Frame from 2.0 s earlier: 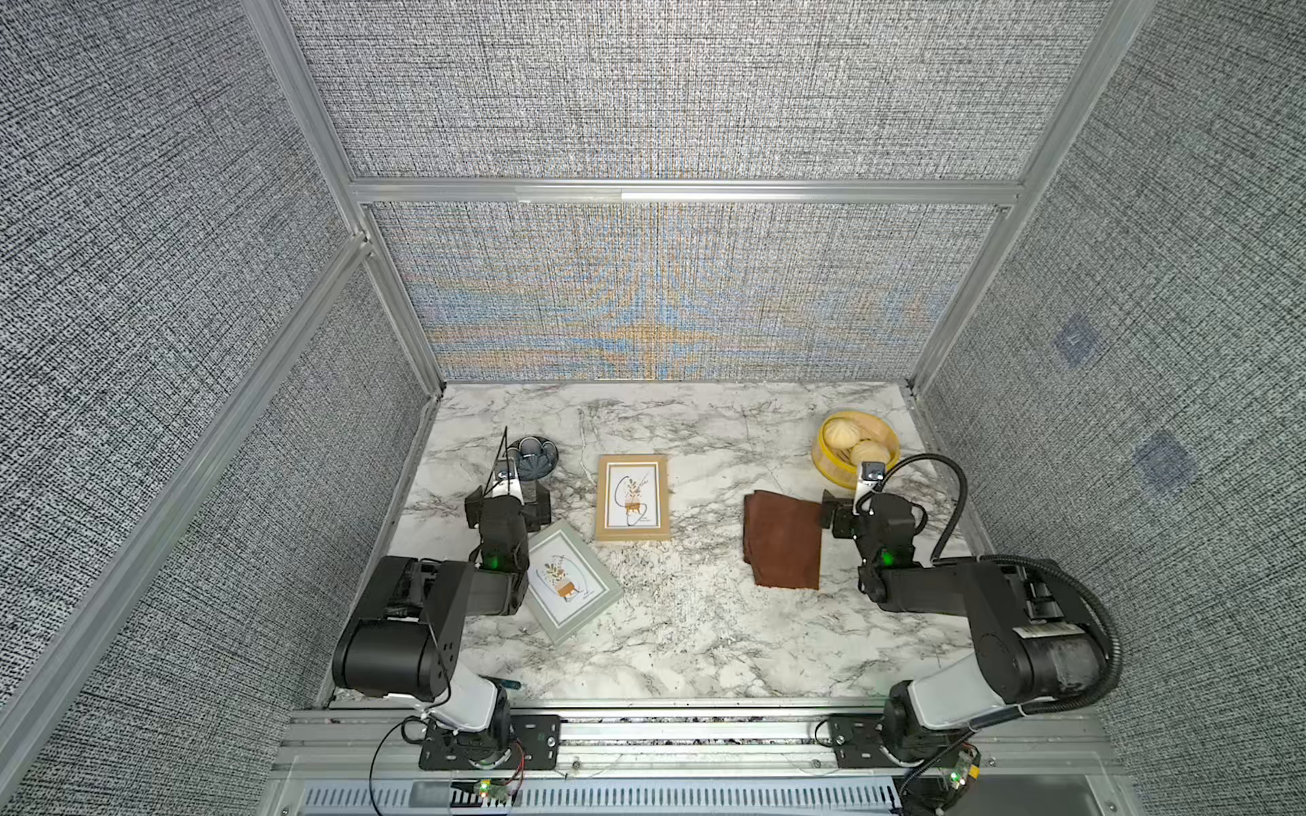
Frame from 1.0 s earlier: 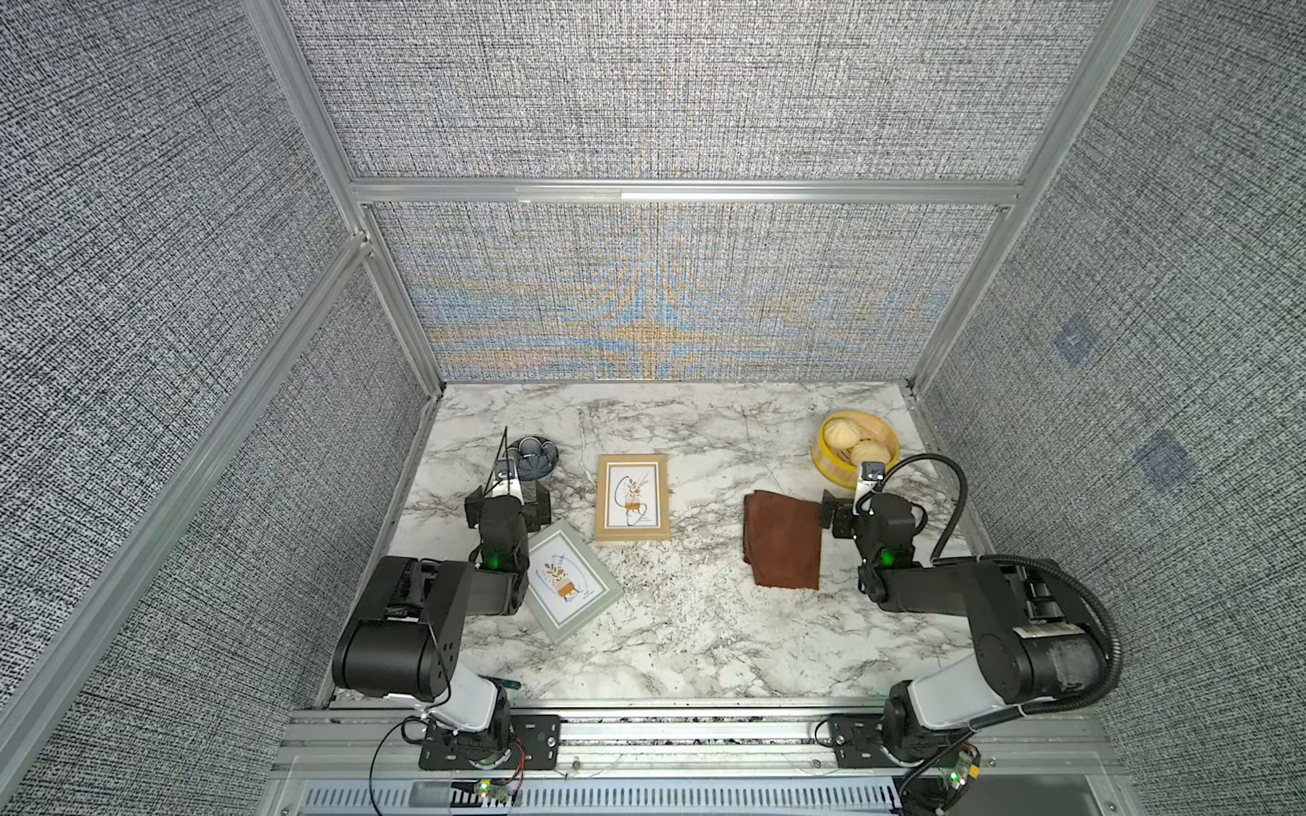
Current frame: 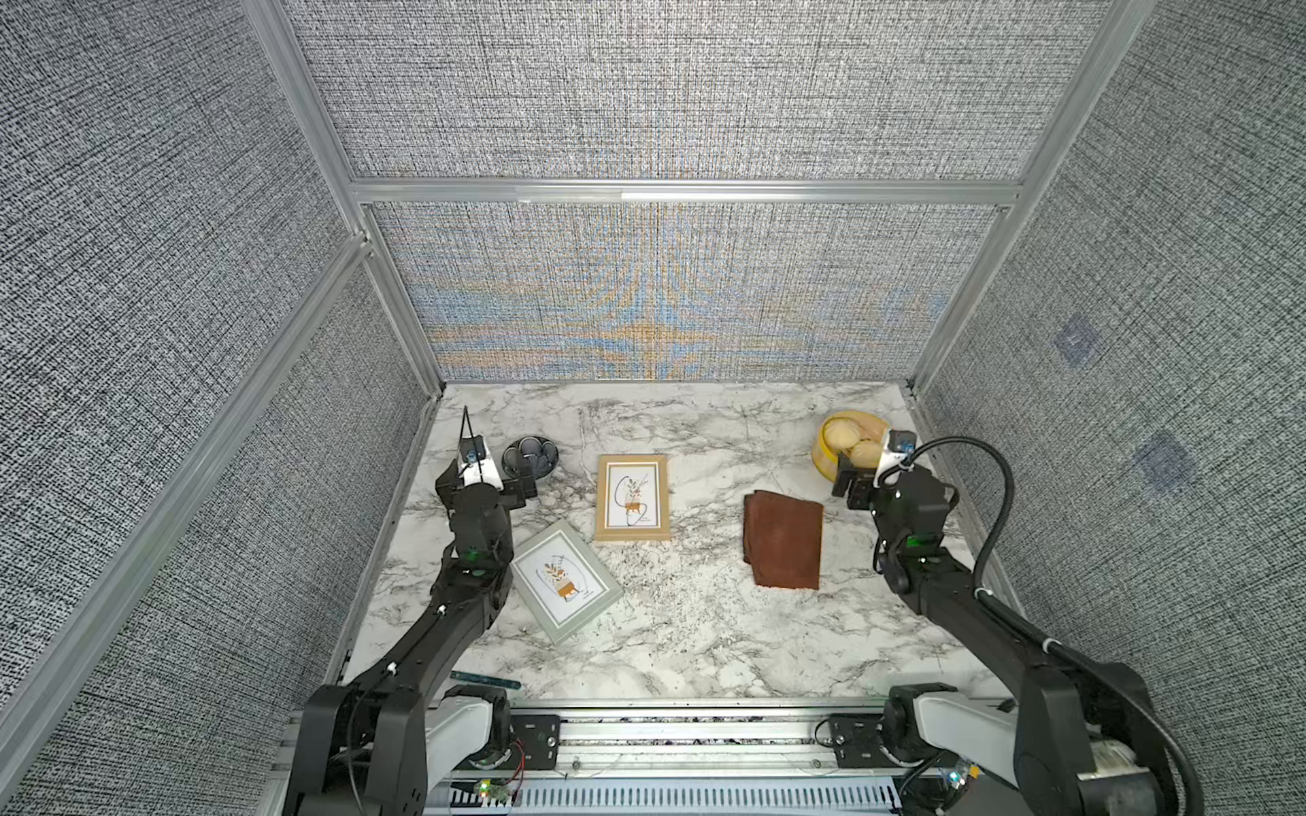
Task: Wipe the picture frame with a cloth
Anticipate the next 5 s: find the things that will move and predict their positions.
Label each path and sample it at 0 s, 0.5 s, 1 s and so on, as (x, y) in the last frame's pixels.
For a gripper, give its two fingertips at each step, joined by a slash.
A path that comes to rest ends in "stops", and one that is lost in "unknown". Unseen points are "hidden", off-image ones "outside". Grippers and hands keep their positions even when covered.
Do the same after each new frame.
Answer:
wooden picture frame: (633, 498) (633, 498) (633, 498) (633, 498) (633, 498) (633, 498) (649, 510) (672, 529) (676, 532) stops
brown cloth: (782, 539) (782, 539) (782, 539) (782, 539) (777, 532) (769, 517) (763, 509) (758, 505) (737, 524) (723, 543) (725, 549)
robot's left gripper: (457, 461)/(514, 450) (474, 466)/(527, 448) (506, 480)/(555, 463) (533, 484)/(575, 468) (580, 484)/(608, 474) (598, 485)/(611, 480) (611, 485)/(622, 482) (639, 517)/(650, 515) stops
robot's right gripper: (843, 454)/(898, 458) (805, 472)/(854, 483) (757, 512)/(799, 517) (763, 525)/(799, 528) (780, 514)/(783, 514) (772, 495)/(775, 495) (766, 489)/(769, 490) (756, 486)/(758, 486) (716, 514)/(720, 514) (717, 520)/(718, 520) (720, 556)/(722, 555)

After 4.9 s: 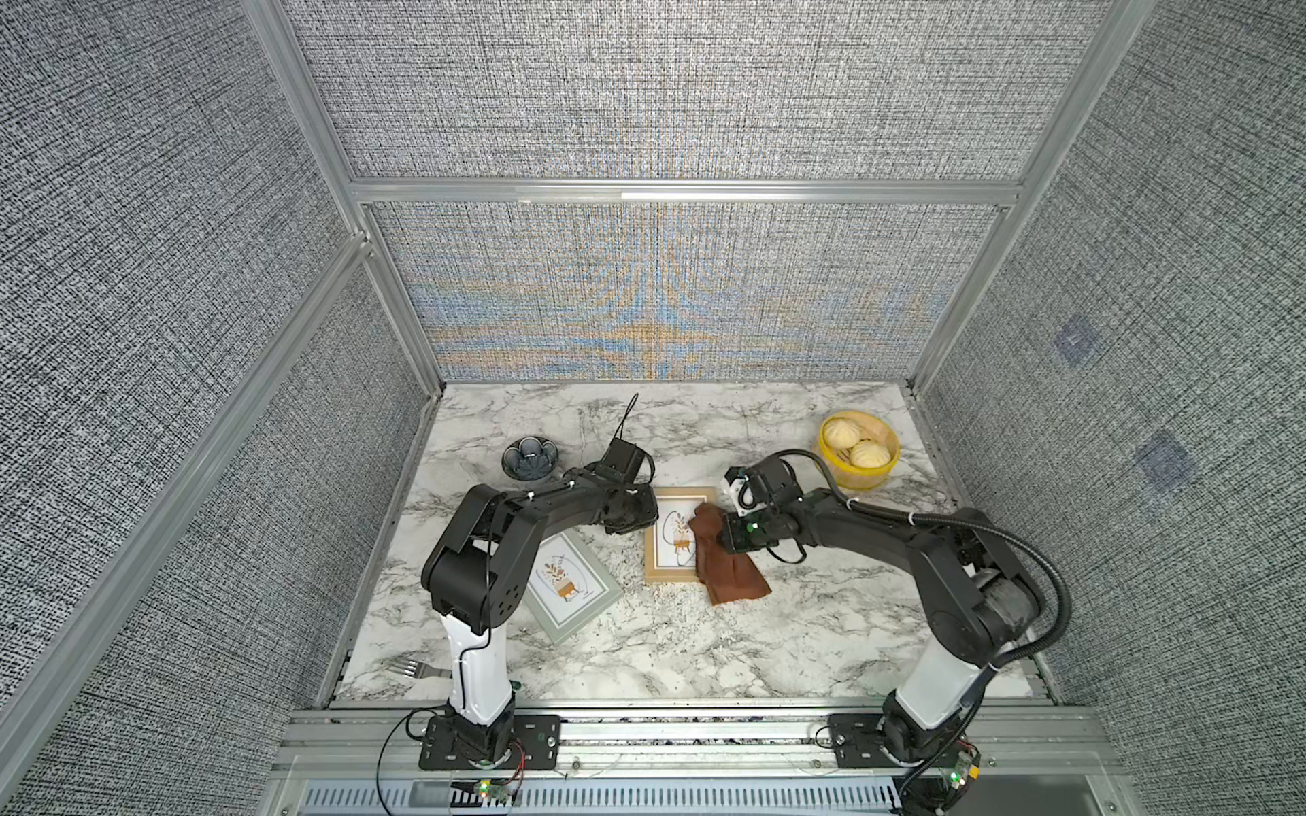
brown cloth: (727, 555) (719, 527) (722, 543) (723, 564) (709, 511) (714, 545) (711, 514) (714, 527) (737, 536) (688, 468) (659, 482)
robot's right gripper: (718, 543)/(721, 543) (713, 531)/(716, 531) (712, 509)/(714, 509) (713, 554)/(715, 553) (699, 478)/(702, 478) (707, 556)/(709, 555) (704, 491)/(707, 491) (705, 517)/(707, 516) (731, 510)/(734, 509) (682, 451)/(685, 450) (644, 466)/(646, 466)

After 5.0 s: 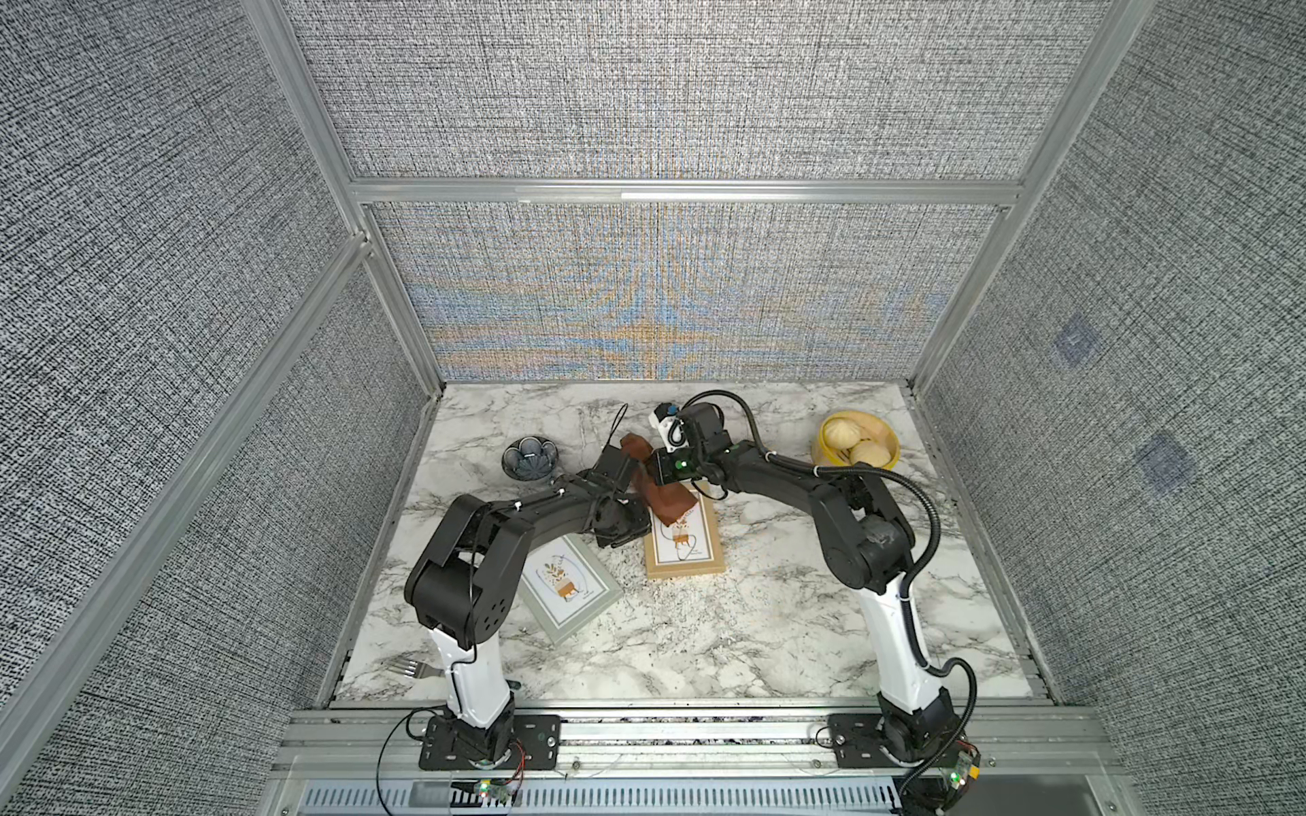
brown cloth: (659, 481) (659, 486) (682, 500) (686, 499) (690, 498) (697, 495) (682, 491) (675, 490) (711, 490) (750, 500) (727, 554)
robot's right gripper: (644, 465)/(646, 464) (646, 477)/(648, 476) (670, 485)/(673, 484) (647, 494)/(649, 493) (675, 483)/(678, 482) (671, 485)/(673, 484) (652, 484)/(654, 484) (708, 467)/(711, 466) (670, 475)/(672, 475) (755, 475)/(758, 475) (723, 538)/(725, 538)

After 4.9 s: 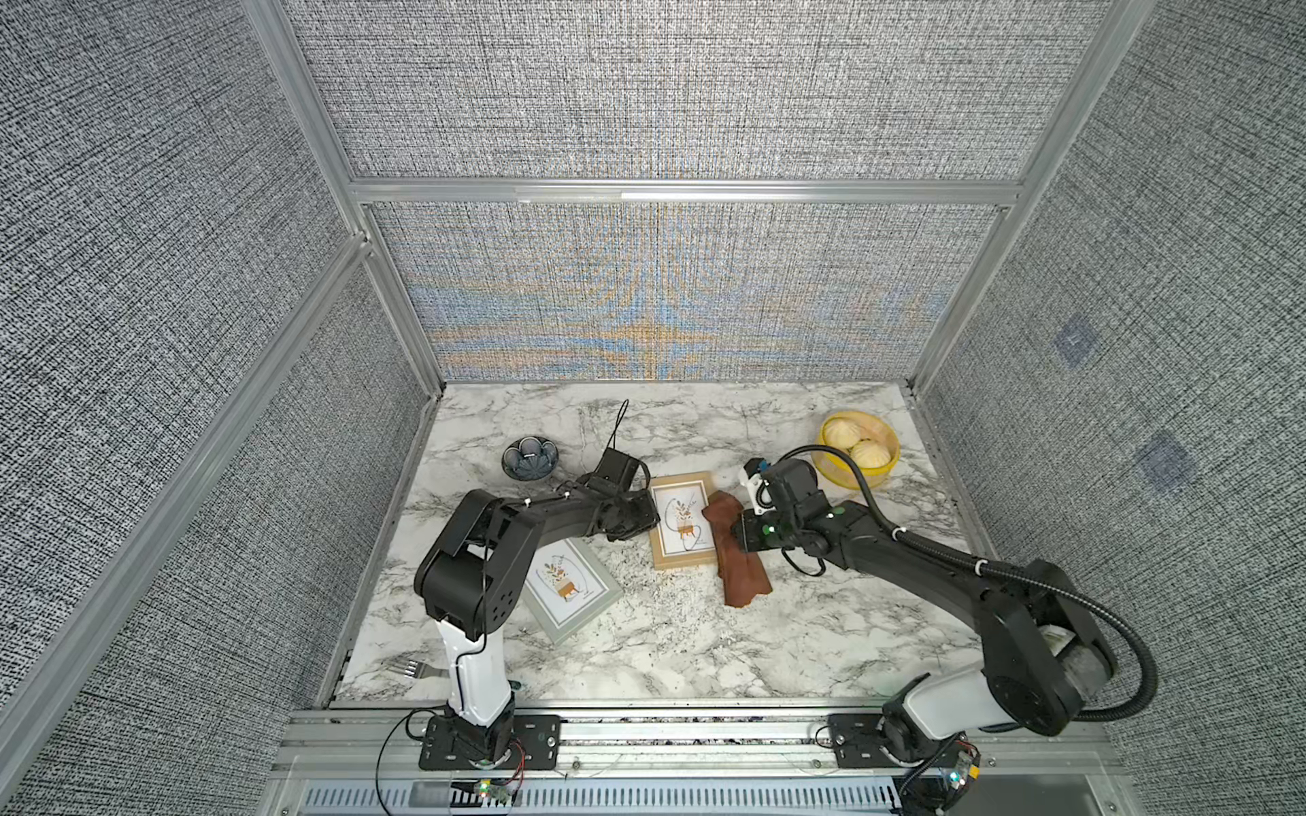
brown cloth: (737, 551) (688, 569) (690, 575) (696, 573) (714, 571) (731, 568) (749, 565) (745, 565) (740, 563) (726, 548) (713, 501)
robot's right gripper: (730, 530)/(733, 529) (676, 547)/(678, 547) (680, 556)/(683, 555) (684, 558)/(686, 556) (719, 553)/(721, 552) (677, 567)/(680, 566) (737, 543)/(740, 542) (695, 546)/(697, 545) (719, 553)/(722, 552) (730, 524)/(733, 523) (717, 477)/(720, 477)

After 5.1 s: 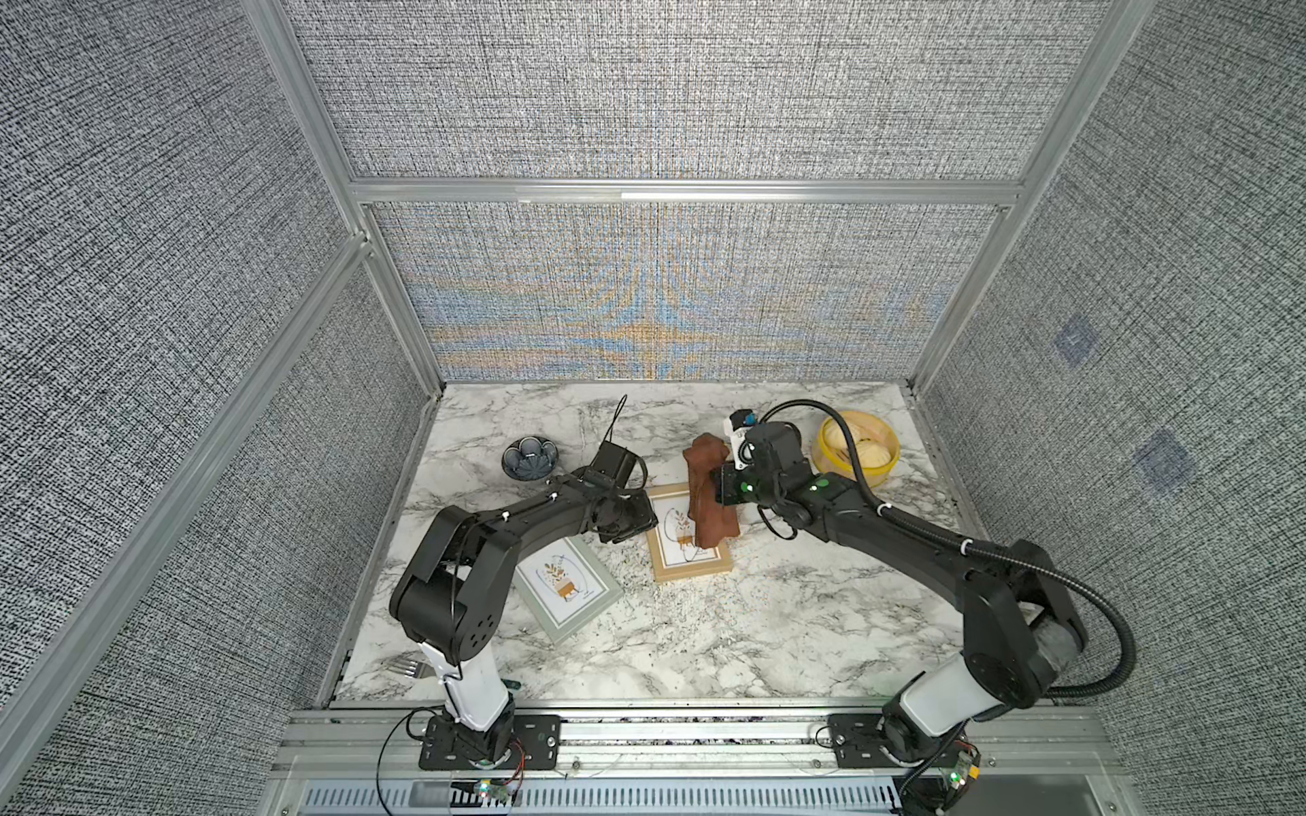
brown cloth: (710, 492) (667, 473) (648, 472) (642, 485) (607, 519) (610, 538) (641, 537) (646, 524) (653, 552) (645, 534) (639, 512)
robot's left gripper: (639, 528)/(657, 520) (613, 518)/(641, 504) (629, 479)/(651, 472) (646, 476)/(648, 476) (594, 499)/(596, 499) (613, 522)/(616, 522) (652, 520)/(654, 520) (653, 508)/(655, 507) (670, 556)/(672, 555) (653, 522)/(655, 521) (648, 497)/(651, 497)
robot's right gripper: (711, 473)/(714, 473) (665, 452)/(667, 452) (645, 457)/(646, 457) (661, 453)/(674, 458) (700, 496)/(720, 496) (704, 512)/(715, 512) stops

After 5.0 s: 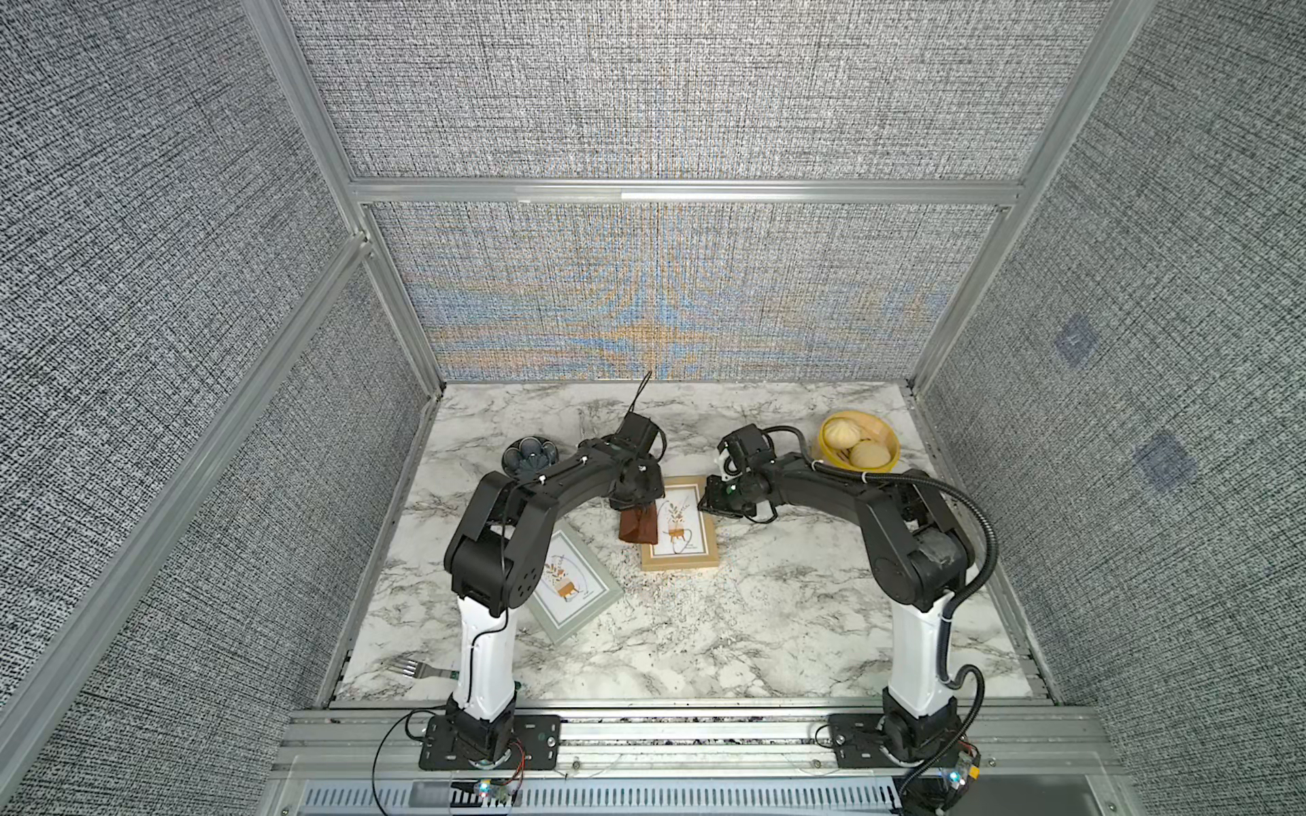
brown cloth: (639, 510) (643, 544) (637, 526) (635, 502) (639, 530) (639, 561) (643, 512) (648, 482) (671, 466) (681, 459) (684, 463)
robot's left gripper: (648, 500)/(651, 499) (656, 551)/(658, 551) (645, 511)/(648, 511) (645, 491)/(647, 491) (647, 529)/(649, 528) (647, 557)/(649, 557) (648, 485)/(650, 485) (648, 468)/(650, 468) (679, 462)/(681, 462) (687, 444)/(689, 443) (640, 479)/(665, 465)
robot's right gripper: (703, 511)/(711, 513) (701, 511)/(710, 512) (700, 510)/(709, 511) (700, 510)/(709, 511) (700, 510)/(709, 511) (700, 510)/(709, 511) (699, 507)/(708, 508) (701, 467)/(723, 471) (688, 452)/(704, 462) (683, 459)/(689, 464) (689, 469)/(690, 469)

